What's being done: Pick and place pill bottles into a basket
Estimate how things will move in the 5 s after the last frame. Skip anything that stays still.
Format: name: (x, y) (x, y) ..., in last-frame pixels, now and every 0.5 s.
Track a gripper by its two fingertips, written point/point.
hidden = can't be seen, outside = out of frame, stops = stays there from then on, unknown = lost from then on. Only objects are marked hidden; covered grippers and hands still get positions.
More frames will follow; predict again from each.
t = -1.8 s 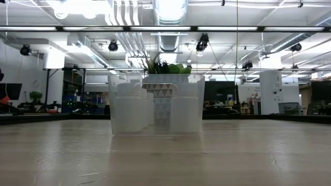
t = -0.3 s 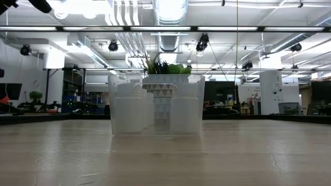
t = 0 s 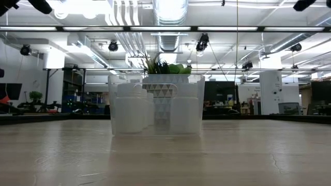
robot's left gripper: outside outside outside (82, 24)/(68, 10) (81, 41)/(65, 30) (80, 46)/(63, 35) stops
robot's right gripper: outside outside (263, 13)/(258, 21) (258, 48)/(253, 53) stops

